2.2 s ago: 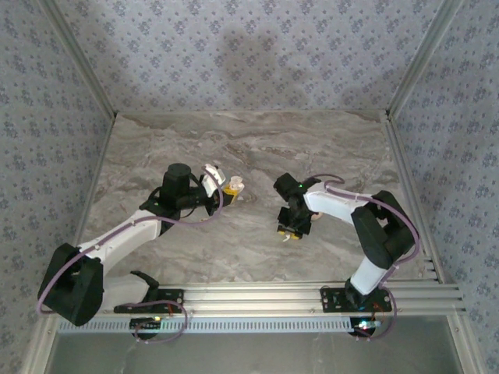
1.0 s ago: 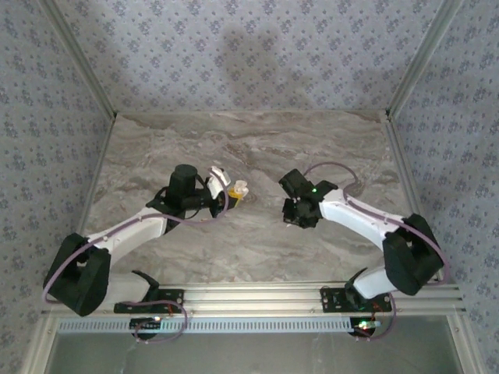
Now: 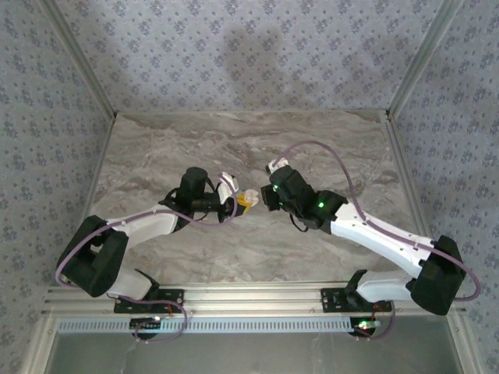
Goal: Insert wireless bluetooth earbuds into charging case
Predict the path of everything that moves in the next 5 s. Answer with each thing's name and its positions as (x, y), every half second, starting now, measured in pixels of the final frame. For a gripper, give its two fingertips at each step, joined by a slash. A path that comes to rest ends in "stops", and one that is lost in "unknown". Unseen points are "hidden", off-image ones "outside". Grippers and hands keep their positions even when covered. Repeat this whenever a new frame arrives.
robot's right gripper: (266, 189)/(271, 188) (258, 187)/(263, 185) (255, 189)/(261, 186) (252, 191)/(259, 188) (251, 181)/(266, 176) (258, 183)/(271, 180) (256, 186)/(269, 185) (256, 187)/(267, 187) (258, 185)/(270, 184) (267, 184)/(276, 177) (269, 194)/(273, 182)

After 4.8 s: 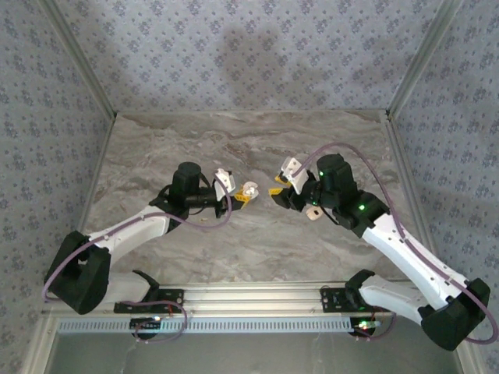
white round charging case: (250, 190) (250, 190) (250, 189) (249, 189) (248, 187) (248, 183) stops
white earbud: (253, 189) (253, 190) (252, 189) (251, 189) (250, 187) (249, 184) stops
robot's left gripper: (248, 193)/(249, 197) (249, 193)/(250, 198) (249, 193)/(250, 197) (249, 192)/(250, 196) (247, 190)/(249, 194) (246, 186)/(247, 191) stops
robot's right gripper: (270, 191)/(277, 180) (263, 198)/(265, 188) (257, 195)/(258, 185) (253, 195)/(254, 186) (252, 191)/(254, 185) (250, 187)/(252, 182) (249, 184)/(254, 179) (252, 180)/(266, 170) (253, 178)/(270, 172) (251, 177)/(268, 173) (254, 175)/(271, 173)

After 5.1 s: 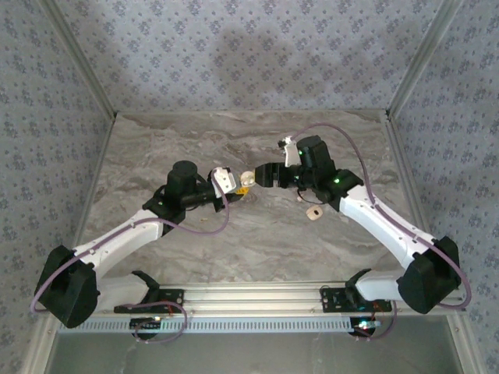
white round charging case: (247, 180) (249, 182) (249, 186) (249, 188) (248, 186) (246, 179) (245, 172) (253, 172) (263, 173) (271, 174) (269, 177)
robot's left gripper: (245, 182)/(247, 187) (246, 184)/(248, 189) (246, 189)/(248, 194) (246, 190)/(247, 195) (246, 190)/(247, 196) (247, 191)/(248, 196) (243, 177)/(246, 181) (250, 162)/(253, 162) (266, 170)/(269, 168) (271, 175)/(274, 173) (267, 180)/(273, 176)
robot's right gripper: (255, 175)/(272, 174) (260, 172)/(276, 166) (272, 191)/(281, 166) (255, 198)/(254, 170) (252, 205)/(249, 181) (260, 210)/(258, 191) (267, 192)/(280, 179) (297, 178)/(312, 182) (300, 180)/(315, 185) stops

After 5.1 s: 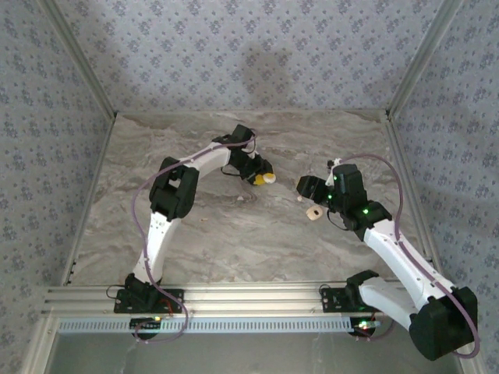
pink charging case: (314, 213) (314, 213) (314, 213) (314, 213) (314, 213) (314, 213) (313, 206) (312, 201) hidden hidden hidden
robot's left gripper: (266, 181)/(273, 177) (256, 179)/(265, 175) (236, 172)/(247, 170) (212, 182)/(223, 179) (209, 178)/(219, 175) (210, 178)/(219, 175) (210, 179)/(219, 176) (215, 167)/(224, 165) (231, 163)/(239, 167) (243, 166)/(250, 175) (252, 168)/(259, 178)
robot's right gripper: (301, 183)/(315, 189) (301, 186)/(316, 192) (305, 196)/(323, 202) (309, 210)/(331, 205) (309, 216)/(329, 208) (307, 218)/(324, 210) (309, 216)/(322, 211) (303, 198)/(317, 196) (286, 176)/(297, 179) (279, 162)/(287, 167) (265, 161)/(272, 167)

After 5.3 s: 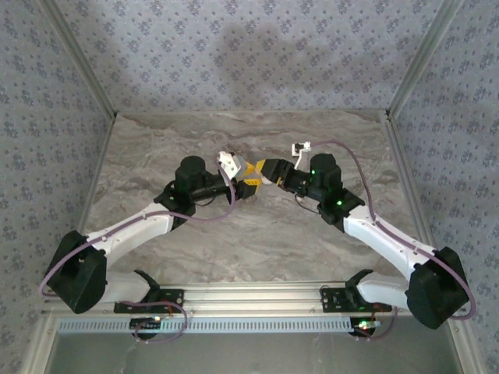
pink charging case: (260, 168) (258, 169) (256, 170) (256, 171) (259, 175) (265, 181) (271, 187) (267, 192) (263, 191) stops
robot's left gripper: (255, 169)/(261, 180) (255, 169)/(260, 177) (252, 167)/(255, 172) (253, 170)/(255, 175) (256, 174)/(257, 179) (259, 177)/(260, 183) (255, 176)/(257, 190) (259, 185)/(259, 201) (261, 189)/(261, 203) stops
robot's right gripper: (259, 166)/(266, 170) (255, 170)/(262, 174) (261, 173)/(271, 173) (281, 185)/(288, 170) (274, 185)/(275, 168) (267, 186)/(266, 177) (277, 190)/(277, 184) (274, 197)/(274, 191) (269, 195)/(269, 189) (268, 196)/(268, 189) (270, 197)/(270, 185)

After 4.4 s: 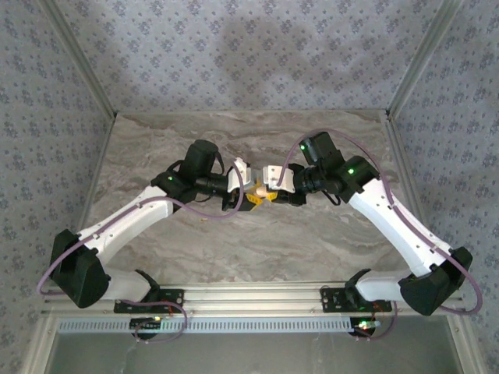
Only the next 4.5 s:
pink charging case: (262, 191) (263, 190) (264, 189) (261, 188) (248, 183) (230, 172) stops
robot's left gripper: (261, 190)/(262, 202) (261, 193)/(261, 199) (261, 191)/(261, 197) (260, 194)/(260, 200) (245, 187)/(247, 192) (230, 178)/(232, 182) (227, 176)/(229, 180) stops
robot's right gripper: (268, 196)/(268, 189) (269, 198)/(269, 187) (272, 193)/(273, 181) (274, 182)/(276, 169) (276, 180)/(280, 167) (296, 188)/(300, 175) (308, 204)/(305, 190) (304, 203)/(300, 190) (305, 205)/(302, 192) (306, 209)/(303, 199)

